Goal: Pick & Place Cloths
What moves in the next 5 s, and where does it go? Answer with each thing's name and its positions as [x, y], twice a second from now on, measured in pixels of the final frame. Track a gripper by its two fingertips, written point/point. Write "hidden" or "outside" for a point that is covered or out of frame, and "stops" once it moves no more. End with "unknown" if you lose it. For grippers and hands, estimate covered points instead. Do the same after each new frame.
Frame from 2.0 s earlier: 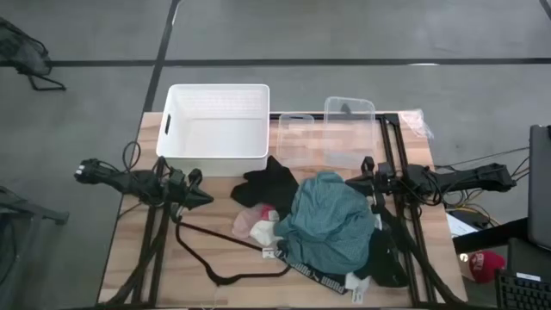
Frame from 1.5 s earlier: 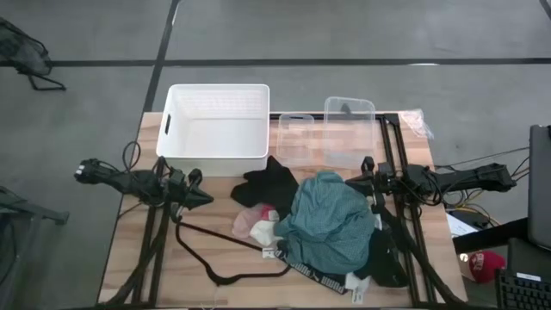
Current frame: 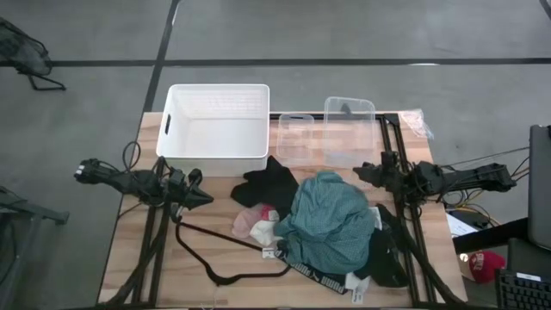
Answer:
teal checked shirt: [326, 222] [326, 222] [326, 222] [326, 222] [326, 222] [323, 220] [316, 216] [300, 191] [280, 154] [266, 143] [252, 139]
robot's right gripper: [352, 169]/[352, 169] [346, 192]/[346, 191] [337, 214]/[339, 202] [334, 239]/[334, 218] [333, 237]/[332, 225] [326, 227]/[326, 227] [314, 210]/[314, 210] [299, 180]/[299, 179] [285, 124]/[285, 124] [271, 56]/[271, 56] [232, 74]/[232, 74]

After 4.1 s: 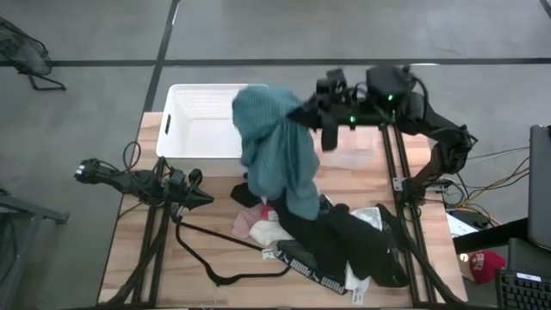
teal checked shirt: [276, 146] [263, 142] [249, 138] [240, 136] [239, 137] [238, 137] [236, 136] [235, 136] [232, 133] [228, 135] [226, 138]
robot's right gripper: [283, 106]/[283, 106] [265, 50]/[265, 50] [227, 86]/[228, 86] [226, 115]/[228, 114] [279, 144]/[282, 135] [277, 168]/[281, 155] [275, 155]/[282, 143] [273, 140]/[274, 139] [251, 102]/[251, 102] [234, 133]/[235, 132] [241, 141]/[245, 134]

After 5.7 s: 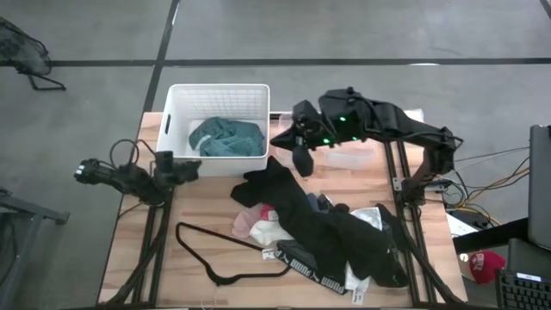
large black garment: [313, 217] [313, 217] [313, 217] [313, 217] [313, 217] [313, 217] [313, 217] [313, 217] [313, 217] [311, 213] [286, 188]
robot's left gripper: [204, 163]/[203, 163] [191, 147]/[190, 147] [231, 158]/[231, 159] [279, 178]/[282, 188] [294, 198]/[299, 215] [291, 206]/[295, 221] [288, 210]/[294, 224] [289, 207]/[294, 218] [291, 215]/[291, 216] [292, 203]/[292, 204] [261, 149]/[261, 149]
robot's right gripper: [273, 143]/[273, 143] [283, 160]/[283, 160] [300, 160]/[300, 160] [318, 168]/[318, 168] [340, 168]/[340, 168] [337, 168]/[337, 168] [333, 170]/[333, 170] [329, 173]/[329, 173] [324, 175]/[324, 175] stops

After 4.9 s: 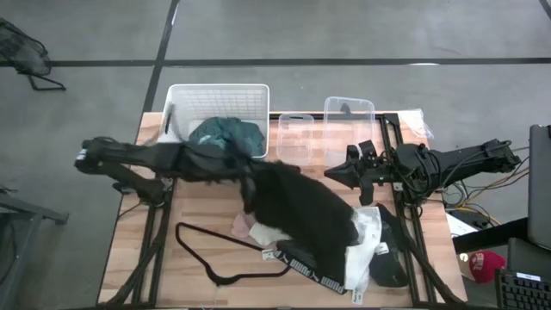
large black garment: [300, 201] [230, 136] [185, 96] [203, 103] [231, 122] [234, 128] [237, 134] stops
small black garment: [332, 243] [332, 243] [332, 243] [332, 243] [332, 243] [332, 243] [332, 243] [332, 243] [332, 243] [332, 243] [337, 208]
robot's left gripper: [271, 163]/[271, 164] [199, 78]/[200, 78] [152, 26]/[153, 26] [189, 33]/[191, 34] [234, 101]/[236, 103] [223, 126]/[230, 130] [216, 121]/[230, 129] [232, 126]/[242, 134] [241, 134]/[248, 145] [247, 140]/[250, 153] [253, 148]/[257, 161]
robot's right gripper: [324, 173]/[324, 173] [324, 173]/[324, 173] [324, 172]/[324, 172] [324, 172]/[324, 172] [324, 172]/[324, 172] [324, 172]/[324, 172] [324, 179]/[324, 179] [331, 210]/[331, 207] [336, 235]/[340, 226] [336, 241]/[337, 238] [332, 224]/[332, 224]

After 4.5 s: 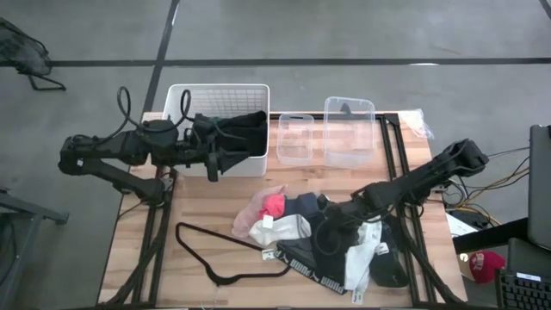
small black garment: [332, 243] [337, 208] [341, 173] [345, 149] [348, 134] [351, 118] [347, 123] [344, 128] stops
robot's left gripper: [247, 140]/[250, 153] [253, 148]/[257, 161] [254, 149]/[258, 162] [254, 149]/[258, 162] [254, 149]/[258, 162] [254, 150]/[258, 163] [254, 151]/[258, 164] [254, 153]/[258, 166] [256, 159]/[261, 171] stops
robot's right gripper: [336, 241]/[337, 238] [332, 224]/[332, 224] [343, 165]/[343, 165] [372, 88]/[372, 88] [374, 62]/[374, 62] [357, 77]/[357, 77] [351, 92]/[352, 91] [343, 114]/[351, 108] [337, 172]/[340, 163] [345, 229]/[345, 218] [359, 254]/[359, 243]

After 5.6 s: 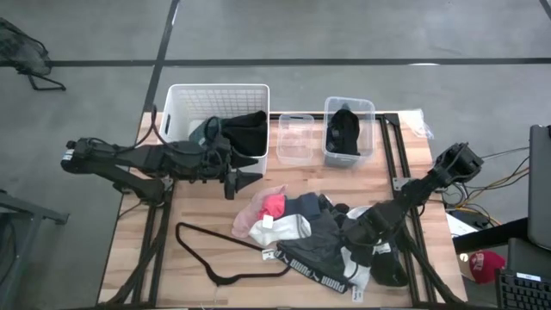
white underwear: [360, 248] [355, 245] [345, 213] [339, 152] [346, 111] [352, 116] [353, 129] [354, 137] [353, 138] [350, 138] [345, 138]
robot's right gripper: [363, 250]/[365, 244] [355, 248]/[355, 248] [341, 211]/[342, 210] [339, 149]/[339, 149] [357, 100]/[357, 100] [361, 106]/[362, 105] [353, 124]/[355, 122] [348, 137]/[355, 130] [364, 143]/[372, 135] [371, 140]/[373, 138] [343, 129]/[343, 129]

